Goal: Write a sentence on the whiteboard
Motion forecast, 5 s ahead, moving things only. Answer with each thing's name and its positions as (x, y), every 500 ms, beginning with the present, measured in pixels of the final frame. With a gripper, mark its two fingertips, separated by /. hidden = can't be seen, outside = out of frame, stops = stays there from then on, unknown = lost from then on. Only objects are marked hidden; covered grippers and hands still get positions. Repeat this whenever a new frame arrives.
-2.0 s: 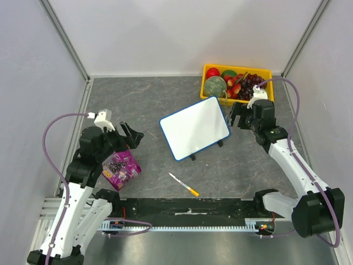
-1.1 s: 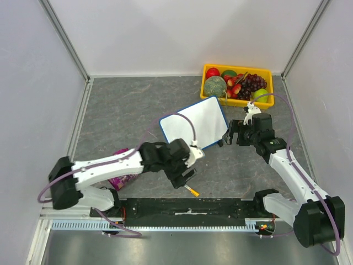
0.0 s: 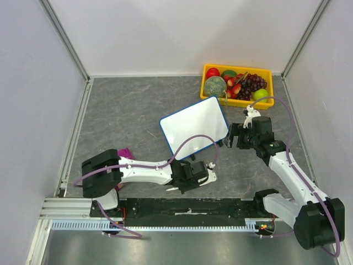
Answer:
white marker with orange cap: (184, 187) (180, 152) (180, 141) (180, 141) (185, 134) (185, 133) (184, 133) (178, 129) (185, 140) (185, 144) (185, 144)
robot's left gripper: (186, 185)/(186, 185) (183, 152)/(183, 152) (181, 139)/(181, 139) (181, 140)/(181, 140) (176, 146)/(183, 152) (178, 147)/(182, 151) (181, 149)/(181, 149) (173, 144)/(173, 144) (178, 155)/(178, 155) (177, 158)/(177, 158) (177, 158)/(177, 158)
robot's right gripper: (224, 141)/(240, 141) (213, 135)/(228, 132) (188, 130)/(194, 123) (182, 128)/(182, 128) (186, 124)/(186, 124) (189, 122)/(189, 122) (186, 125)/(192, 121) (184, 139)/(190, 128) (180, 144)/(179, 137) (181, 147)/(180, 141) (180, 148)/(180, 145)

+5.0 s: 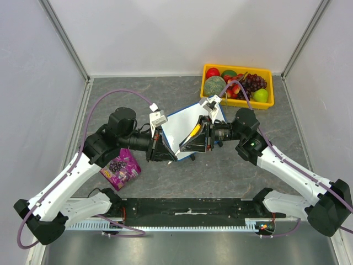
white marker with orange cap: (185, 144) (185, 142) (192, 132) (220, 123) (223, 126) (223, 126) (223, 127) (223, 127) (224, 129) (226, 131) (226, 138)
blue-framed whiteboard: (195, 128) (195, 128) (195, 128) (195, 128) (195, 128) (195, 127) (196, 128) (198, 134) (199, 150) (199, 155) (199, 155)
robot's left gripper: (177, 158)/(177, 158) (177, 157)/(177, 158) (165, 144)/(177, 152) (173, 152)/(184, 154) (186, 163)/(200, 164) (188, 160)/(198, 161) (190, 157)/(190, 157) (186, 164)/(186, 164) (187, 182)/(187, 182) (182, 194)/(193, 195) (178, 194)/(195, 197)
robot's right gripper: (180, 148)/(180, 145) (180, 147)/(180, 146) (187, 135)/(188, 134) (218, 125)/(218, 125) (220, 127)/(221, 127) (221, 127)/(222, 127) (221, 127)/(222, 127) (221, 128)/(221, 127) (221, 130)/(222, 130) (222, 132)/(223, 132) (223, 140)/(224, 140)

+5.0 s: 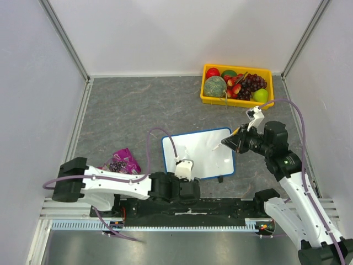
white marker with orange cap: (226, 139) (234, 152) (233, 154) (228, 145) (225, 141) (221, 139) (217, 140) (213, 141) (211, 142) (208, 142) (203, 141)
robot's left gripper: (178, 193)/(195, 197) (180, 191)/(197, 196) (181, 183)/(197, 189) (177, 169)/(190, 174) (177, 162)/(188, 165) (166, 158)/(177, 158) (156, 158)/(166, 157) (153, 159)/(163, 158) (155, 158)/(164, 157) (155, 157)/(164, 156) (159, 156)/(167, 155)
robot's right gripper: (223, 141)/(224, 140) (231, 153)/(231, 153) (229, 155)/(230, 155) (224, 146)/(225, 145) (222, 142)/(222, 142) (219, 139)/(219, 139) (213, 142)/(214, 141) (209, 143)/(210, 143) (207, 143)/(208, 143) (204, 144)/(205, 144) (198, 144)/(198, 144)

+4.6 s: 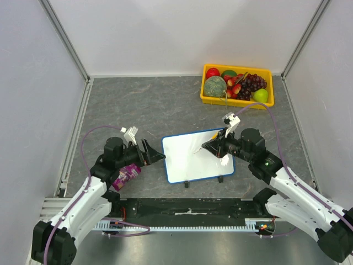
white marker with orange cap: (207, 142) (202, 141) (197, 139) (197, 138) (199, 137) (200, 137) (200, 137) (200, 137) (200, 138) (197, 139) (192, 138)
robot's left gripper: (155, 158)/(164, 156) (160, 154)/(168, 154) (169, 152)/(173, 154) (173, 155)/(174, 156) (173, 157)/(173, 157) stops
robot's right gripper: (203, 144)/(204, 144) (196, 144)/(197, 144) (192, 141)/(193, 140) (194, 139)/(194, 138) (196, 138)/(196, 138) (197, 138)/(197, 137) (197, 138)/(197, 138) (196, 139)/(197, 138) (197, 139)/(198, 138) (192, 141)/(193, 140) (188, 139)/(189, 138)

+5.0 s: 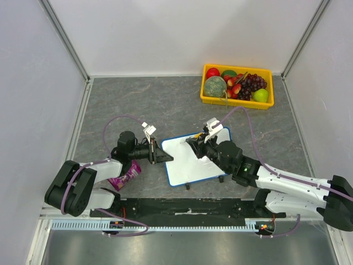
white marker with orange cap: (192, 137) (191, 138) (191, 139) (192, 141) (193, 140) (193, 137) (193, 137) (192, 139) (191, 142) (193, 145) (195, 147)
robot's right gripper: (188, 138)/(189, 138) (186, 138)/(187, 137) (187, 140)/(188, 139) (188, 142)/(189, 142) (189, 140)/(190, 140) (189, 137)/(190, 137) (189, 137)/(190, 137) (188, 140)/(189, 139) (187, 142)/(188, 142) (189, 146)/(190, 145) (191, 147)/(192, 147)

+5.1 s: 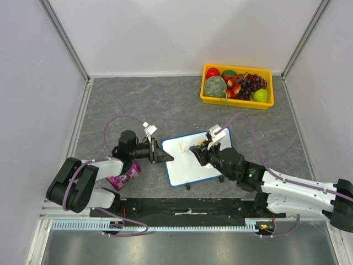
white marker with orange cap: (195, 146) (195, 146) (195, 145) (196, 145) (197, 145) (196, 142) (198, 140) (200, 139) (199, 141) stops
robot's right gripper: (191, 146)/(192, 146) (192, 143)/(193, 143) (191, 143)/(192, 143) (192, 146)/(193, 146) (194, 145)/(195, 144) (192, 142)/(193, 142) (194, 140)/(195, 139) (196, 139)/(197, 139) (196, 141)/(197, 141) (195, 144)/(196, 144) (197, 145)/(198, 145)

